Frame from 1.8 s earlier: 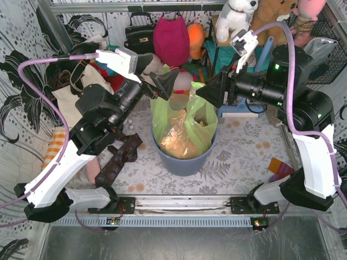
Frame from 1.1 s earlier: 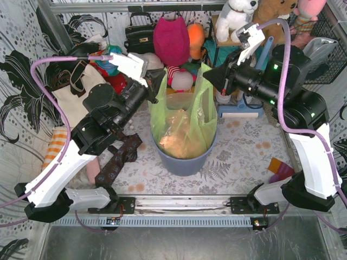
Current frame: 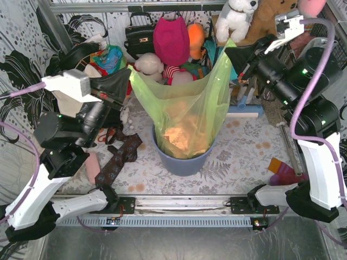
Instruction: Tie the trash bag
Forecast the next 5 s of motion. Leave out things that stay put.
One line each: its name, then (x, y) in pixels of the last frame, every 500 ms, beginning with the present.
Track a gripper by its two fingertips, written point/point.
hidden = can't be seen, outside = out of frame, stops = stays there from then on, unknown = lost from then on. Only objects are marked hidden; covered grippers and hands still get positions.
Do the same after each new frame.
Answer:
green plastic trash bag: (184, 107) (178, 104) (180, 122) (183, 106) (181, 122) (181, 120) (180, 118) (180, 116) stops
robot's left gripper: (130, 70)/(130, 70) (120, 65)/(120, 65) (158, 94)/(158, 94) (145, 66)/(145, 66) (160, 88)/(160, 88) (155, 84)/(155, 84) (144, 82)/(144, 82) (129, 69)/(144, 86) (172, 59)/(179, 84) (198, 77)/(208, 98) (203, 80)/(210, 96)
robot's right gripper: (227, 49)/(227, 49) (209, 36)/(209, 36) (205, 84)/(205, 84) (198, 35)/(198, 35) (195, 81)/(195, 81) (210, 60)/(210, 60) (208, 60)/(208, 60) (206, 70)/(206, 70) (202, 75)/(202, 75) (203, 76)/(203, 76) (200, 78)/(200, 78)

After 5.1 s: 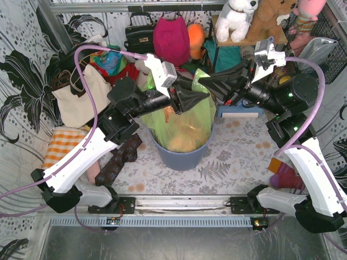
green plastic trash bag: (180, 115) (179, 118) (177, 121) (178, 121) (178, 120) (177, 119) (176, 118) (175, 118) (176, 119) (177, 123) (176, 124)
robot's left gripper: (205, 84)/(209, 92) (207, 95)/(208, 97) (202, 100)/(203, 102) (201, 90)/(204, 108) (199, 85)/(203, 97) (199, 80)/(205, 92) (197, 85)/(199, 90) (198, 86)/(198, 86) (200, 90)/(200, 90) (193, 110)/(193, 110) (186, 135)/(186, 135)
robot's right gripper: (200, 78)/(200, 78) (211, 96)/(221, 75) (200, 113)/(208, 91) (191, 107)/(192, 100) (191, 105)/(191, 104) (191, 105)/(192, 104) (192, 106)/(192, 105) (192, 111)/(193, 97) (189, 105)/(189, 101) (193, 114)/(195, 93) (186, 94)/(185, 73)

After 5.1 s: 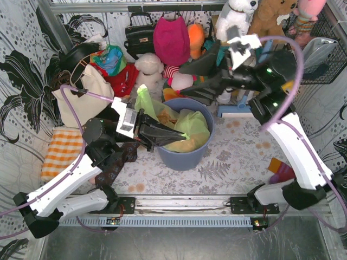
green plastic trash bag: (176, 124) (176, 124) (176, 122) (178, 118) (180, 118) (179, 118) stops
robot's left gripper: (186, 136)/(186, 136) (183, 141)/(183, 141) (183, 133)/(183, 133) (185, 98)/(185, 98) (177, 89)/(177, 89) (176, 105)/(176, 105) (183, 120)/(183, 120) (185, 123)/(185, 123) stops
robot's right gripper: (180, 91)/(179, 71) (146, 93)/(143, 77) (138, 90)/(138, 90) (158, 72)/(158, 72) (178, 74)/(178, 74) (170, 73)/(176, 70) (164, 71)/(171, 52) (161, 92)/(158, 70) (158, 83)/(151, 68) (152, 78)/(152, 77) (157, 82)/(157, 79)

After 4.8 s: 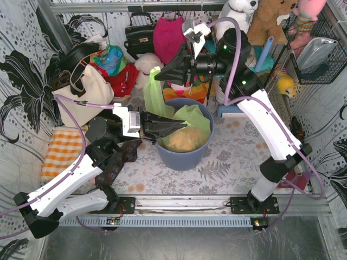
robot's left gripper: (187, 123)/(187, 123) (187, 123)/(187, 123) (184, 123)/(184, 123) (185, 123)/(185, 123) (186, 123)/(186, 123) (185, 109)/(185, 109) (176, 92)/(176, 92) (172, 87)/(172, 87) (170, 85)/(170, 85) (167, 83)/(167, 83) (166, 83)/(166, 83)
robot's right gripper: (155, 76)/(155, 76) (155, 90)/(157, 67) (143, 89)/(142, 80) (147, 89)/(146, 78) (146, 85)/(145, 81) (155, 79)/(155, 79) (179, 78)/(179, 78) (184, 89)/(184, 89) (179, 99)/(179, 99) (182, 103)/(182, 103) (176, 110)/(176, 110)

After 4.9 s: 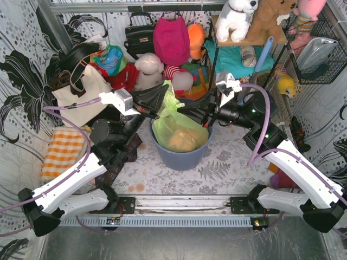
green plastic trash bag: (178, 122) (178, 123) (178, 123) (181, 121) (180, 113) (179, 117) (179, 121) stops
robot's left gripper: (166, 83)/(166, 83) (169, 84)/(169, 84) (171, 85)/(171, 85) (173, 92)/(173, 92) (193, 94)/(193, 94) (207, 97)/(207, 97) (205, 97)/(205, 97) (186, 88)/(186, 88) (172, 81)/(172, 81) (170, 76)/(170, 76) (172, 75)/(172, 75)
robot's right gripper: (177, 109)/(177, 109) (170, 117)/(170, 117) (166, 115)/(166, 115) (185, 84)/(185, 84) (162, 59)/(162, 59) (163, 67)/(163, 67) (184, 82)/(184, 82) (186, 90)/(186, 90) (187, 85)/(187, 85) (183, 98)/(183, 98) (175, 110)/(175, 110)

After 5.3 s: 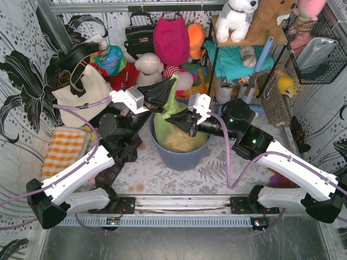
robot's left gripper: (173, 76)/(173, 76) (169, 75)/(178, 83) (139, 79)/(157, 91) (161, 101)/(171, 109) (151, 103)/(164, 114) (165, 114)/(165, 114) (166, 115)/(166, 115) (166, 119)/(166, 119) (167, 122)/(167, 122) (150, 101)/(165, 114) (163, 97)/(175, 109)
robot's right gripper: (165, 118)/(165, 118) (170, 112)/(170, 112) (172, 115)/(172, 115) (172, 117)/(172, 117) (172, 118)/(172, 118) (172, 121)/(172, 121) (169, 119)/(169, 119) (168, 107)/(168, 107) (178, 103)/(178, 103) (180, 109)/(180, 109) (175, 119)/(175, 119)

